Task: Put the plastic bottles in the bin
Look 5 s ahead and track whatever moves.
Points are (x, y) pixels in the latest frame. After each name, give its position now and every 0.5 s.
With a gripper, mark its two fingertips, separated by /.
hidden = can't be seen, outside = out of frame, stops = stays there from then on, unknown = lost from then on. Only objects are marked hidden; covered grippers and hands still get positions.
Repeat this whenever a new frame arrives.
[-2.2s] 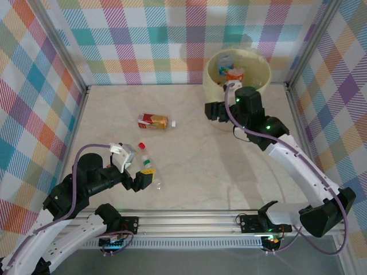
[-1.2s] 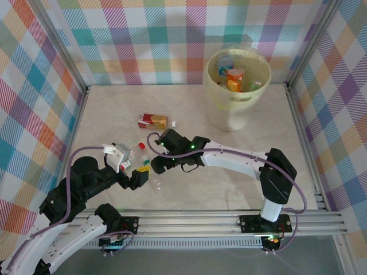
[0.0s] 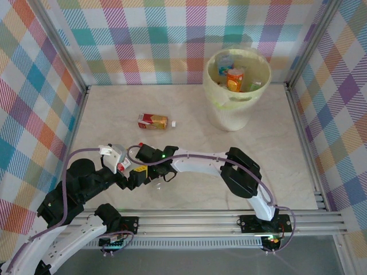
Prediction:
clear bottle with green label: (153, 173) (153, 172) (154, 170) (163, 163) (175, 155) (184, 139) (195, 112) (209, 81) (215, 69) stops
robot's left gripper: (129, 150)/(148, 165) (129, 151)/(147, 166) (129, 151)/(148, 166) (132, 152)/(149, 167) (133, 152)/(150, 167) (133, 152)/(151, 168) (134, 153)/(151, 168) (136, 153)/(153, 168) stops
robot's right gripper: (146, 177)/(162, 167) (149, 178)/(163, 169) (151, 177)/(163, 170) (160, 172)/(170, 167) (174, 160)/(184, 157) (177, 143)/(187, 140) (190, 117)/(201, 114) (206, 84)/(218, 82) (212, 59)/(223, 59) (212, 59)/(224, 58) (214, 63)/(229, 61)

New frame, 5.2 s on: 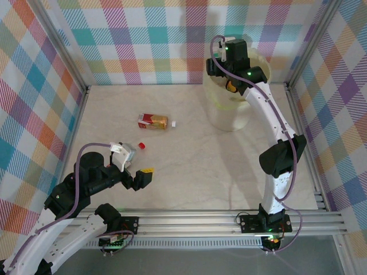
bottle with red and gold label: (155, 121) (155, 121) (155, 121) (155, 121) (155, 121) (155, 122) (153, 123) (148, 125) (149, 126) (151, 126) (153, 127)
robot's right gripper: (212, 63)/(231, 61) (209, 67)/(228, 64) (171, 99)/(186, 91) (156, 121)/(171, 112) (152, 125)/(166, 116) (154, 125)/(168, 115) (152, 131)/(165, 121) (151, 134)/(163, 124) (149, 130)/(161, 120) (150, 128)/(158, 120) (154, 131)/(161, 124)

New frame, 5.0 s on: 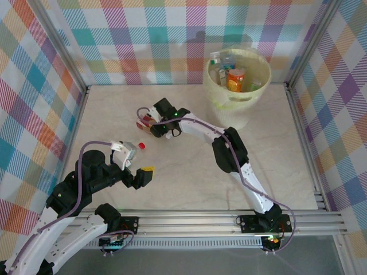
bottle with red and gold label: (153, 127) (167, 140) (168, 143) (168, 145) (167, 145) (167, 145) (166, 142) (168, 119) (192, 92) (232, 67) (253, 63)
robot's right gripper: (155, 131)/(162, 124) (169, 144)/(177, 137) (166, 146)/(177, 137) (160, 144)/(173, 131) (161, 148)/(171, 137) (162, 150)/(170, 139) (162, 147)/(170, 139) (159, 121)/(170, 113) (182, 94)/(196, 87) (228, 65)/(245, 63) (246, 56)/(261, 57)

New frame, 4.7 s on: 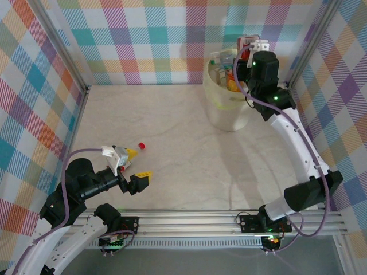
bottle with red and gold label: (248, 60) (256, 64) (252, 83) stops
robot's right gripper: (239, 59)/(256, 59) (250, 57)/(265, 59) (250, 60)/(268, 64) (244, 65)/(263, 70) (217, 84)/(237, 82) (185, 116)/(203, 115) (158, 139)/(176, 142) (139, 145)/(156, 150) (130, 150)/(146, 157) (126, 149)/(140, 155) (125, 149)/(137, 154)

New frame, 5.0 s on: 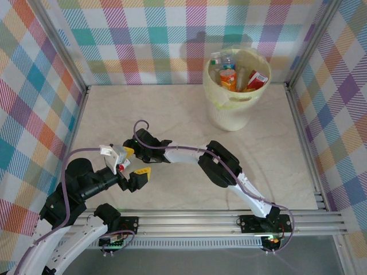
clear bottle with red cap: (126, 161) (127, 160) (141, 149) (156, 138) (171, 127) (186, 96) (217, 62) (244, 47) (247, 51) (244, 61) (245, 67)
robot's right gripper: (125, 149)/(137, 154) (126, 149)/(136, 154) (135, 147)/(145, 151) (154, 127)/(165, 128) (169, 113)/(180, 110) (181, 80)/(194, 75) (218, 42)/(234, 40) (257, 22)/(274, 23) (250, 36)/(264, 35) (245, 47)/(259, 44) (239, 58)/(261, 55)

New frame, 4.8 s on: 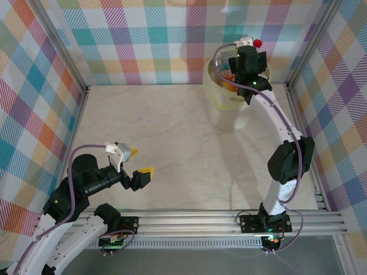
robot's left gripper: (138, 151)/(153, 167) (140, 151)/(155, 167) (140, 151)/(155, 167) (131, 142)/(151, 152) (126, 139)/(148, 142) (125, 144)/(147, 146) (120, 138)/(141, 139) (121, 136)/(141, 137) (118, 136)/(138, 136) stops
robot's right gripper: (240, 58)/(260, 54) (242, 53)/(267, 50) (234, 66)/(258, 66) (237, 104)/(260, 103) (241, 126)/(263, 126) (248, 138)/(269, 138) (248, 140)/(269, 141) (245, 136)/(265, 135) (241, 134)/(261, 134) (244, 130)/(263, 131) (242, 129)/(261, 128)

